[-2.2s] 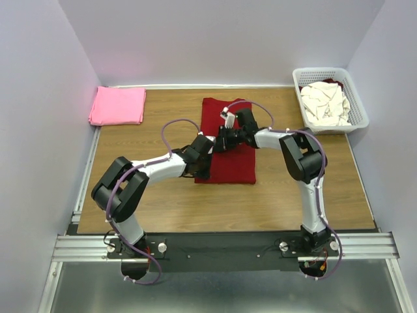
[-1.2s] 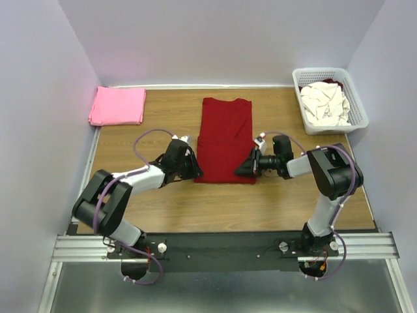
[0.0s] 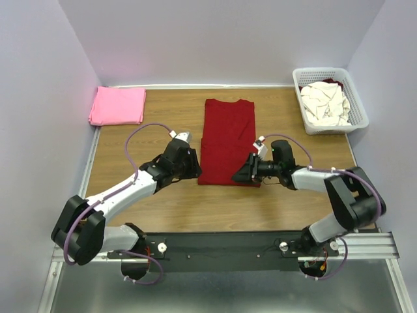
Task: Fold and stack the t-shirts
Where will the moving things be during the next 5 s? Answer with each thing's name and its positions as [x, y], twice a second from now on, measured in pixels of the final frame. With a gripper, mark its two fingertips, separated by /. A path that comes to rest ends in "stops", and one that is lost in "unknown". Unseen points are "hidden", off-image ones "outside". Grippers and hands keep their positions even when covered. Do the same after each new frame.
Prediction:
dark red t-shirt: [229, 143] [229, 143] [230, 144] [231, 145] [231, 145] [231, 145] [231, 145] [230, 146] [230, 146] [230, 146] [226, 152]
robot's left gripper: [193, 171]/[201, 171] [194, 173]/[202, 173] [206, 181]/[206, 181] [203, 166]/[204, 166] [212, 163]/[212, 162] [205, 155]/[208, 154] [190, 164]/[206, 165] [188, 172]/[204, 174] [190, 178]/[205, 180] [195, 180]/[206, 182] [204, 184]/[204, 184]
robot's right gripper: [231, 177]/[235, 180] [228, 183]/[230, 186] [240, 177]/[242, 180] [247, 181]/[249, 184] [248, 182]/[250, 185] [253, 166]/[257, 168] [258, 177]/[267, 178] [255, 187]/[263, 187] [255, 187]/[255, 187] stops

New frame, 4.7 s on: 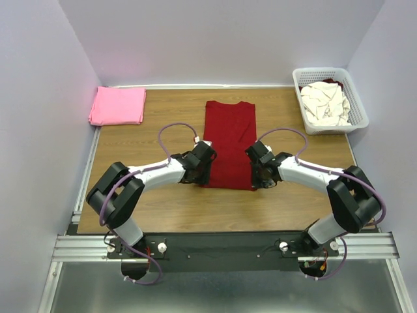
dark red t-shirt: [230, 146] [224, 155] [219, 163] [220, 151] [218, 146] [220, 139] [220, 137] [220, 137] [217, 136] stops
robot's left gripper: [196, 180]/[206, 181] [201, 195]/[201, 195] [201, 187]/[201, 187] [193, 153]/[193, 153] [193, 134]/[193, 134] [193, 129]/[193, 129] [183, 128]/[194, 126] [200, 124]/[202, 124] [193, 119]/[193, 119] [187, 120]/[189, 120] [197, 153]/[198, 153]
robot's right gripper: [256, 187]/[256, 187] [255, 195]/[255, 195] [243, 182]/[243, 182] [245, 138]/[245, 138] [244, 131]/[244, 131] [242, 124]/[243, 124] [244, 114]/[250, 115] [231, 118]/[235, 119] [230, 115]/[233, 117] [236, 111]/[238, 114] [230, 141]/[232, 145]

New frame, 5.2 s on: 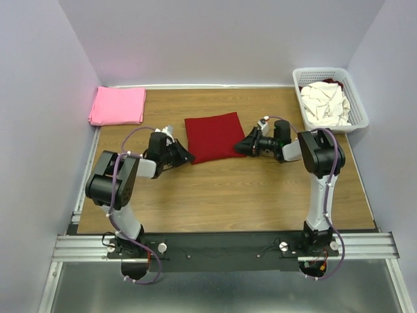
robot's left gripper: [193, 156]/[194, 156] [191, 122]/[192, 122] [191, 124]/[192, 123] [164, 105]/[170, 101] [134, 131]/[154, 125] [136, 137]/[156, 131] [141, 140]/[159, 135] [144, 144]/[162, 139] [167, 146]/[181, 138] [188, 152]/[198, 141] [195, 142]/[198, 139]
robot's right gripper: [234, 147]/[236, 150] [234, 125]/[235, 128] [232, 122]/[234, 126] [235, 116]/[240, 119] [188, 154]/[195, 150] [186, 165]/[192, 158] [192, 160]/[196, 156] [196, 159]/[196, 159] [197, 152]/[197, 152] stops

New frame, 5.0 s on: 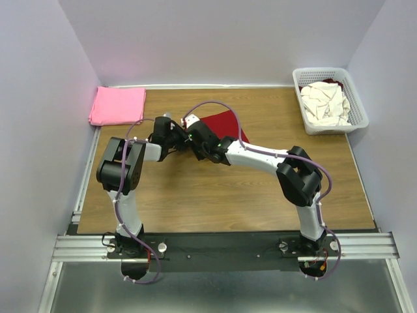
dark red t-shirt: [217, 134] [207, 126] [180, 114] [163, 109] [147, 105] [135, 104] [122, 102] [118, 102] stops
robot's left gripper: [197, 140]/[197, 139] [185, 126]/[185, 126] [156, 111]/[156, 111] [141, 102]/[141, 102] [125, 95]/[125, 95] [102, 82]/[102, 82] [98, 91]/[98, 91] [85, 96]/[103, 99] [113, 86]/[131, 91] [133, 61]/[158, 64] [94, 140]/[121, 133]
robot's right gripper: [197, 150]/[197, 150] [196, 153]/[212, 144] [233, 163]/[252, 156] [246, 174]/[266, 166] [251, 172]/[271, 164] [253, 177]/[273, 170] [254, 177]/[274, 170] [254, 178]/[274, 171] [255, 176]/[276, 169] [265, 148]/[289, 147] [299, 143]/[324, 150]

